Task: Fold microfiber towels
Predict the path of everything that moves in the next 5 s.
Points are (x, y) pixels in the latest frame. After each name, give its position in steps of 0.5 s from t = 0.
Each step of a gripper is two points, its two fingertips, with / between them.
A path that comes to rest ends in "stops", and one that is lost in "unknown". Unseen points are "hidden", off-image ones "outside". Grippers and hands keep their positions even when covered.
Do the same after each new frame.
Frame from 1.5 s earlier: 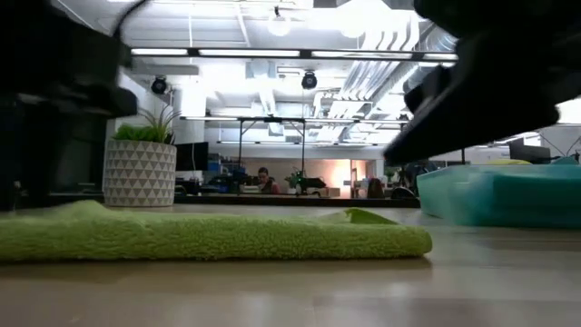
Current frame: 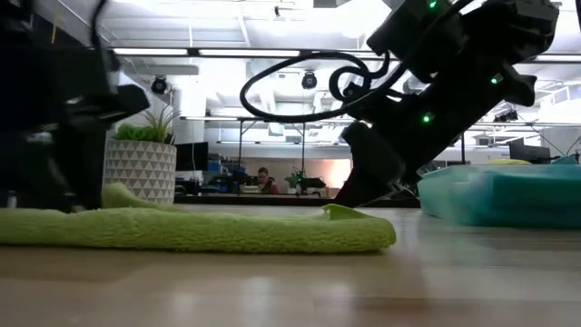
green microfiber towel: (177, 227) (178, 228) (179, 229) (181, 230) (185, 228) (194, 225) (194, 222) (186, 220) (186, 220) (183, 220) (180, 219)
robot's left gripper: (92, 189)/(75, 197) (121, 197)/(108, 203) (36, 159)/(10, 159) (114, 143)/(104, 142) (151, 170)/(151, 170) (155, 173)/(155, 173) (155, 195)/(155, 195) (172, 183)/(172, 183) (159, 158)/(159, 158) (155, 172)/(155, 172) (154, 172)/(154, 172)
robot's right gripper: (333, 210)/(334, 209) (337, 195)/(338, 195) (323, 197)/(324, 198) (310, 188)/(310, 188) (315, 210)/(315, 210) (324, 215)/(324, 215) (323, 211)/(323, 211) (326, 193)/(326, 193) (342, 186)/(342, 186) (340, 226)/(340, 226) (336, 214)/(336, 214)

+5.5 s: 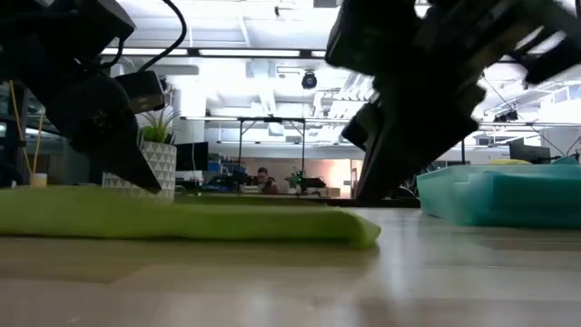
green microfiber towel: (177, 219) (183, 222) (188, 225) (192, 228) (192, 228) (192, 228) (192, 228) (192, 228) (196, 226) (205, 231) (206, 231)
robot's left gripper: (154, 172)/(154, 172) (148, 175)/(148, 175) (155, 35)/(140, 18) outside outside outside outside outside stops
robot's right gripper: (359, 203)/(359, 203) (379, 187)/(379, 187) (376, 193)/(376, 193) (376, 192)/(376, 192) (374, 191)/(374, 191) (374, 191)/(374, 191) (352, 165)/(352, 165) (342, 210)/(342, 210) (396, 245)/(396, 245) (431, 192)/(431, 192) (404, 176)/(375, 178)

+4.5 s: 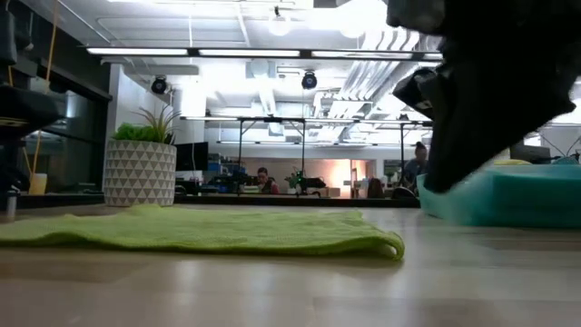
green microfiber towel: (205, 231) (206, 231) (207, 231) (206, 222) (204, 205) (202, 188) (208, 185) (219, 191) (225, 199) (225, 209) (225, 215)
robot's left gripper: outside outside outside outside outside outside (70, 61)/(70, 61) (121, 120)/(121, 120) (135, 140)/(135, 141) (149, 137)/(150, 138) (144, 132)/(141, 139)
robot's right gripper: (431, 192)/(431, 192) (404, 176)/(375, 178) (430, 252)/(388, 237) (416, 274)/(388, 256) (411, 273)/(410, 271) (408, 166)/(407, 166) (356, 140)/(356, 140) (343, 162)/(343, 162) (341, 171)/(341, 171) (342, 174)/(343, 173) (355, 174)/(357, 162)

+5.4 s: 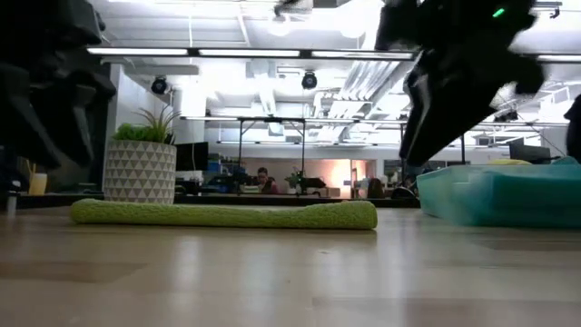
green microfiber towel: (225, 215) (225, 215) (225, 215) (225, 216) (225, 216) (231, 218) (241, 214) (241, 214) (243, 214) (232, 213) (234, 194)
robot's left gripper: (88, 136)/(59, 136) (102, 156)/(76, 158) (92, 195)/(64, 205) (95, 197)/(69, 207) (90, 199)/(62, 208) (82, 199)/(55, 208) (59, 181)/(52, 181) (110, 174)/(87, 184) (106, 193)/(85, 202) (57, 192)/(57, 192) (110, 133)/(110, 133)
robot's right gripper: (405, 168)/(399, 160) (395, 152)/(386, 150) (365, 140)/(355, 142) (360, 200)/(347, 192) (370, 241)/(359, 230) (376, 240)/(375, 239) (370, 195)/(370, 195) (368, 193)/(368, 193) (369, 193)/(369, 193) (375, 193)/(375, 193) (349, 167)/(349, 167)

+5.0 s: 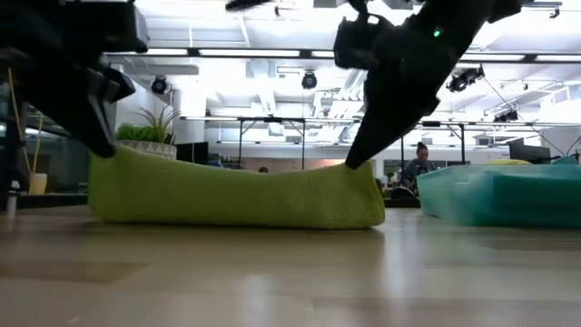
green microfiber towel: (234, 193) (236, 201) (235, 205) (236, 205) (236, 209) (236, 209) (236, 209) (236, 209) (215, 208) (232, 208) (243, 206)
robot's left gripper: (106, 132)/(106, 132) (127, 170)/(127, 170) (139, 171)/(139, 171) (145, 165)/(145, 167) (148, 147)/(147, 156) (125, 150)/(120, 147) (98, 180)/(100, 179) (97, 182)/(100, 181) (72, 193)/(72, 193) (69, 194)/(70, 194) (93, 195)/(92, 192)
robot's right gripper: (350, 165)/(350, 165) (349, 176)/(349, 176) (347, 191)/(347, 191) (343, 189)/(343, 189) (337, 178)/(345, 174) (375, 167)/(388, 172) (355, 179)/(375, 187) (341, 205)/(365, 213) (305, 208)/(330, 221) (323, 211)/(347, 219) (315, 208)/(338, 218)

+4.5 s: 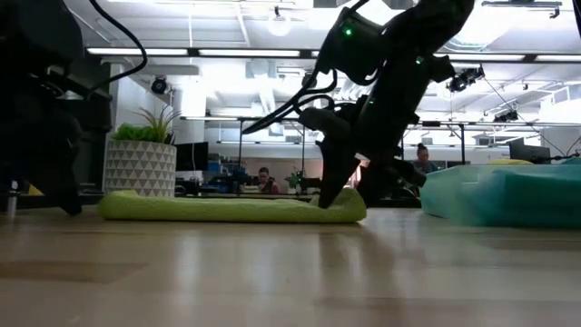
green microfiber towel: (233, 208) (244, 206) (254, 204) (259, 199) (257, 194) (249, 194) (242, 194) (238, 194) (232, 195) (226, 196) (221, 196)
robot's left gripper: (69, 194)/(70, 194) (92, 197)/(91, 195) (95, 198)/(95, 198) (147, 202)/(147, 202) (165, 204)/(165, 204) (169, 200)/(169, 200) (169, 200)/(169, 200) (169, 200)/(169, 200) (169, 200)/(169, 200) (169, 200)/(169, 200) (167, 189)/(167, 189)
robot's right gripper: (323, 211)/(347, 220) (315, 208)/(337, 217) (340, 197)/(342, 197) (346, 187)/(346, 188) (314, 147)/(314, 147) (279, 165)/(279, 165) (260, 165)/(260, 165) (260, 163)/(260, 163) (223, 171)/(223, 171) (213, 168)/(213, 168) (191, 148)/(209, 159)

